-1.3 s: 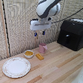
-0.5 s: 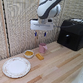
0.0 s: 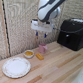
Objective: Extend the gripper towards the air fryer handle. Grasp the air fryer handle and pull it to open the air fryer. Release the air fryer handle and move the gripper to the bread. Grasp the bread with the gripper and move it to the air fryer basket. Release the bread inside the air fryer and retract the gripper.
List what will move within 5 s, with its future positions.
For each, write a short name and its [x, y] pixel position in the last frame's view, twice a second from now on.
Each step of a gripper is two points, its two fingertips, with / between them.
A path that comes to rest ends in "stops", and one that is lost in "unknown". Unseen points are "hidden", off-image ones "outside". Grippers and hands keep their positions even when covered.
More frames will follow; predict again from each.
gripper: [45, 37]/[38, 35] [47, 38]/[40, 36] [49, 39]/[44, 37] [54, 37]/[48, 35] [58, 36]/[52, 35] [63, 37]/[57, 35] [67, 39]/[62, 36] [69, 40]/[64, 37] [69, 41]/[64, 39] [68, 40]/[66, 39] [68, 40]/[66, 40]

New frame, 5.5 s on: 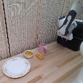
black air fryer basket: [71, 39] [69, 40] [68, 41] [67, 41] [66, 42] [63, 43] [63, 44] stops
gripper: [67, 41]/[65, 40] [64, 42]/[62, 41] [63, 44]/[61, 43] [63, 45]/[60, 44] [61, 45]/[58, 44] [59, 47]/[56, 46] [59, 48]/[54, 46] [60, 45]/[53, 43] [60, 39]/[53, 38] [57, 40]/[50, 40] [54, 42]/[47, 42]

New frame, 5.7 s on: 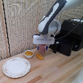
golden bread piece: [40, 57] [40, 57] [40, 57] [40, 57] [40, 57] [40, 57] [41, 57] [41, 55] [42, 45] [45, 38] [50, 33]
gripper: [47, 48]/[39, 49] [45, 49]/[37, 50] [44, 50]/[36, 51] [45, 52]/[37, 53] [45, 54]/[38, 55] [44, 55]/[37, 57] [43, 56]/[38, 57] [43, 53]/[39, 54] [44, 43]/[40, 44] [48, 35]/[43, 36] [52, 31]/[47, 32]

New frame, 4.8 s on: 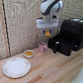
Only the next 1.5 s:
golden bread piece: [47, 33] [53, 34] [58, 34] [61, 34]
gripper: [50, 33]/[45, 33] [56, 30]/[51, 30] [63, 31]/[59, 31] [63, 36]/[59, 35]

